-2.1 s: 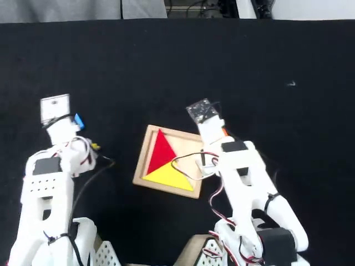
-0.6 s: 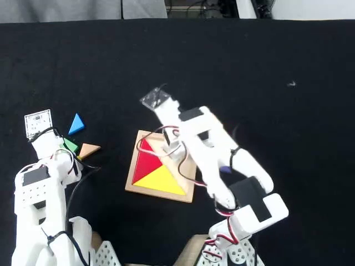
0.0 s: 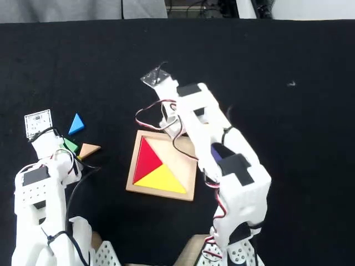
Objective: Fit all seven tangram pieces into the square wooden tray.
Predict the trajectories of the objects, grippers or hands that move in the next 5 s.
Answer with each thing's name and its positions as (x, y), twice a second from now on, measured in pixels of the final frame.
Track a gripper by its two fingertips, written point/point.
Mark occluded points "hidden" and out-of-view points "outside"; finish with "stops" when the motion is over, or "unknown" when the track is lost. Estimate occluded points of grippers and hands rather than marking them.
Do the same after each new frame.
square wooden tray: (164, 165) (164, 164) (164, 161) (163, 154) stops
large red triangle: (146, 161) (146, 161) (145, 159) (145, 155) stops
large yellow triangle: (161, 181) (162, 180) (162, 177) (164, 170) stops
orange parallelogram: hidden (216, 132) hidden (216, 132) (216, 132) (216, 132) (216, 132) (215, 133) (214, 133) (215, 127) (216, 123)
right gripper: (182, 135)/(190, 131) (182, 139)/(190, 135) (185, 145)/(193, 141) (179, 135)/(188, 131) (180, 131)/(189, 126) (198, 136)/(209, 129) (215, 141)/(227, 131) (212, 142)/(225, 132) (210, 140)/(223, 130) (216, 134)/(228, 124) (219, 128)/(231, 119)

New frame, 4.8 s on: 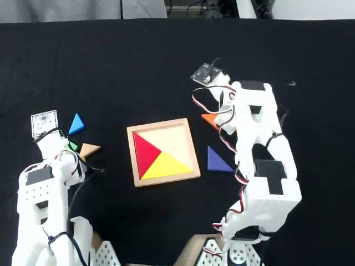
orange parallelogram: (216, 123) (217, 123) (218, 121) (217, 119) (209, 139) (194, 154) (185, 157) stops
right gripper: (220, 130)/(232, 120) (217, 127)/(230, 118) (215, 127)/(227, 116) (216, 124)/(228, 115) (204, 140)/(218, 134) (189, 155)/(202, 150) (180, 158)/(193, 154) (179, 158)/(192, 153) (180, 157)/(193, 152) (178, 158)/(191, 153) (179, 149)/(194, 145)

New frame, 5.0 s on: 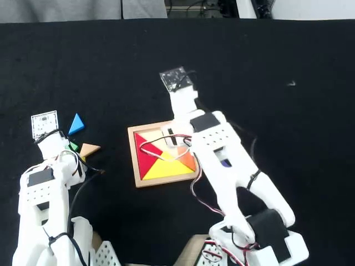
right gripper: (179, 149)/(194, 144) (184, 150)/(198, 146) (182, 152)/(196, 147) (191, 160)/(203, 155) (191, 165)/(202, 160) (182, 155)/(193, 150) (175, 146)/(186, 140) stops

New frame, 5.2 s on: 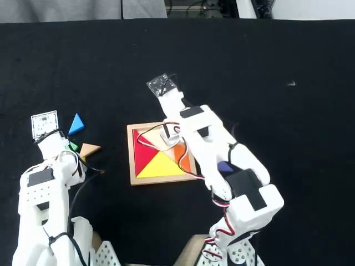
left gripper: (63, 165)/(84, 161) (63, 165)/(84, 161) (63, 165)/(84, 161) (59, 168)/(81, 166) (52, 168)/(76, 167) (45, 167)/(70, 168) (47, 156)/(73, 158) (61, 133)/(86, 134) (65, 126)/(90, 126) (66, 124)/(88, 128) (67, 124)/(85, 128)
right gripper: (174, 146)/(185, 140) (175, 144)/(186, 138) (205, 150)/(217, 146) (226, 154)/(239, 152) (230, 154)/(242, 153) stops

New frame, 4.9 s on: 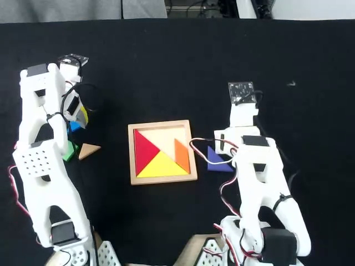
small blue triangle: (74, 125) (74, 125) (74, 125) (63, 133) (37, 155) (11, 176) (6, 179) (7, 178) (8, 177) hidden hidden
left gripper: (67, 124)/(85, 128) (67, 124)/(85, 127) (67, 124)/(85, 128) (66, 123)/(84, 127) (64, 120)/(80, 124) (61, 118)/(77, 120) (44, 136)/(59, 140) (23, 159)/(38, 166) (1, 182)/(17, 192) (1, 181)/(19, 190) (3, 178)/(21, 186)

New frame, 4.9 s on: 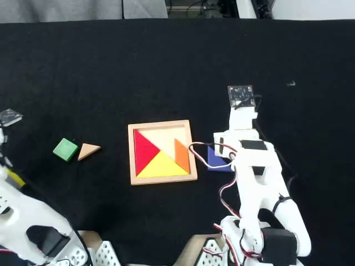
small blue triangle: hidden (11, 182) (12, 184) (14, 180) (23, 166) (39, 154) (34, 156) stops
left gripper: (2, 180)/(21, 189) (6, 173)/(22, 178) outside (0, 187)/(10, 191) (10, 174)/(21, 180) (28, 159)/(39, 165) (27, 152)/(45, 157) (26, 153)/(48, 158) (26, 156)/(51, 159) (26, 157)/(49, 159) (27, 156)/(47, 159)

